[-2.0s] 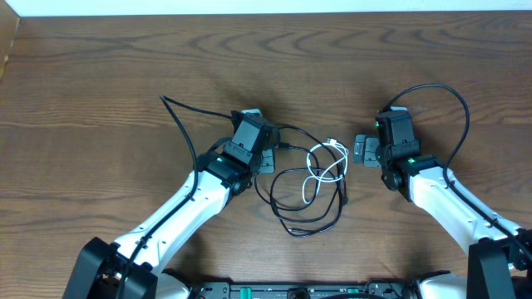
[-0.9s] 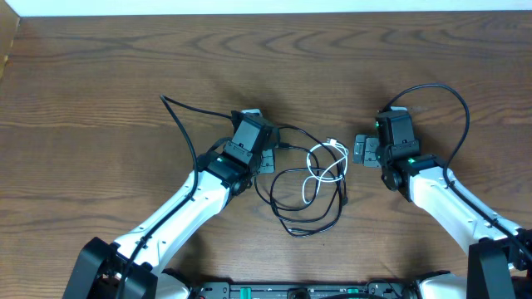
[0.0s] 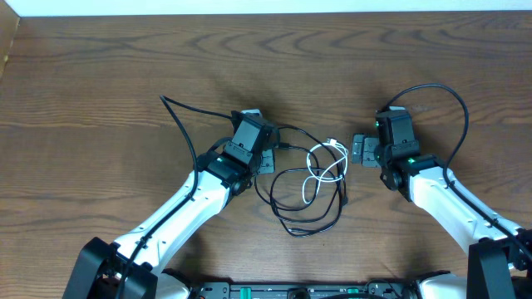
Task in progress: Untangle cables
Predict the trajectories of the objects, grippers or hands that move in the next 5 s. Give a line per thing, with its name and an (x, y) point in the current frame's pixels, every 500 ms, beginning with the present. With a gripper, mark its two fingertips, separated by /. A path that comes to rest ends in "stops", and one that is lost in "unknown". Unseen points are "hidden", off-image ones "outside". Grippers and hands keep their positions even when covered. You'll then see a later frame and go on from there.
robot's left gripper: (259, 150)/(260, 150) (259, 150)/(260, 150) (259, 150)/(260, 150) (253, 150)/(255, 150) (244, 149)/(256, 148) (235, 149)/(265, 148) (232, 149)/(267, 147) (232, 149)/(267, 147) (233, 149)/(266, 147) (218, 150)/(252, 146) (217, 151)/(250, 146)
robot's right gripper: (355, 143)/(394, 146) (339, 148)/(375, 149) (336, 146)/(371, 149) (336, 146)/(371, 149) (336, 146)/(371, 149) (336, 146)/(371, 149) (336, 146)/(371, 149) (336, 146)/(371, 149) (331, 149)/(361, 152) (305, 169)/(337, 170) (303, 170)/(335, 171)

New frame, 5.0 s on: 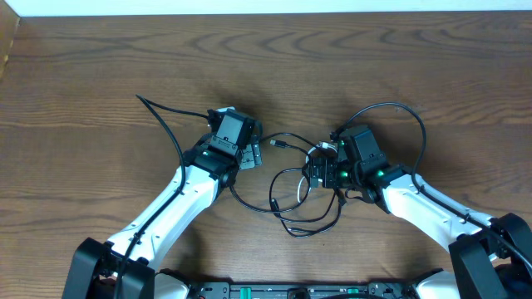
white cable: (322, 168) (320, 167) (318, 166) (316, 165) (313, 165) (310, 166) (307, 170) (306, 165) (315, 148) (332, 147) (351, 143)
black cable: (293, 189) (292, 189) (291, 189) (289, 191) (287, 193) (284, 197) (281, 202) (280, 204) (287, 188) (295, 186) (304, 185)
robot's left gripper: (217, 151)/(250, 146) (217, 151)/(250, 146) (217, 151)/(250, 146) (233, 150)/(234, 150) (251, 178)/(253, 178) (274, 185)/(278, 186) (275, 185)/(279, 186) (275, 185)/(279, 186) (268, 184)/(272, 184) stops
robot's right gripper: (303, 170)/(335, 171) (303, 170)/(335, 171) (301, 165)/(332, 165) (314, 159)/(314, 159) (314, 157)/(324, 157) (307, 156)/(316, 156) (303, 164)/(311, 166) (305, 156)/(305, 156) (308, 132)/(308, 132) (330, 114)/(330, 114) (366, 98)/(366, 98)

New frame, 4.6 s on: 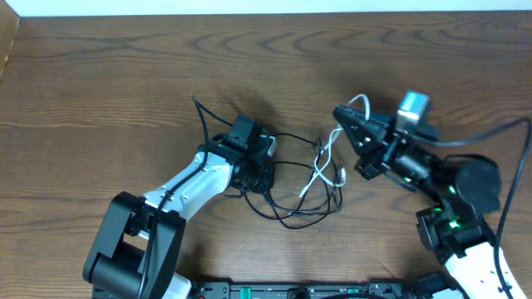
white cable: (336, 148) (355, 142) (372, 137) (369, 151) (363, 171) (359, 184) (359, 180) (369, 131) (415, 78) (417, 79) (409, 93)
black cable: (296, 186) (305, 185) (314, 184) (313, 186) (312, 190) (311, 192) (312, 192) (314, 183) (314, 184) (315, 188) (317, 191)
robot's right gripper: (338, 110)/(338, 110) (379, 85)/(379, 85) (381, 73)/(381, 73) (365, 86)/(365, 86) (362, 135)/(362, 135) (367, 158)/(367, 158) (366, 150)/(366, 150) (382, 85)/(382, 85) (475, 23)/(475, 23) outside (475, 9)/(475, 9)

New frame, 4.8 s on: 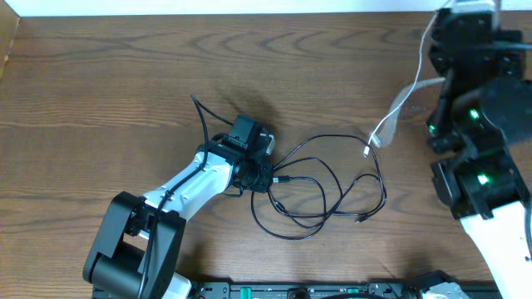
white cable: (411, 86) (406, 103) (402, 120) (394, 122) (396, 129) (372, 150) (390, 155) (437, 150) (507, 180) (488, 182) (480, 189)
robot's right gripper: outside (492, 27)/(492, 27) (431, 73)/(431, 73) (390, 80)/(390, 80) (407, 96)/(407, 96) (366, 141)/(366, 141) (413, 123)/(413, 123) (514, 119)/(514, 119) outside (489, 116)/(526, 146) (478, 134)/(516, 162)

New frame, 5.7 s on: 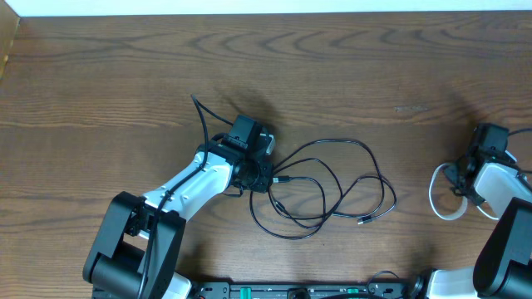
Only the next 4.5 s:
white cable: (466, 193) (460, 172) (454, 141) (461, 124) (470, 127) stops
robot's right gripper: (468, 182)/(470, 184) (462, 160)/(462, 160) (475, 116)/(475, 116) (464, 91)/(493, 107) (383, 102)/(421, 96) (363, 140)/(398, 132) stops

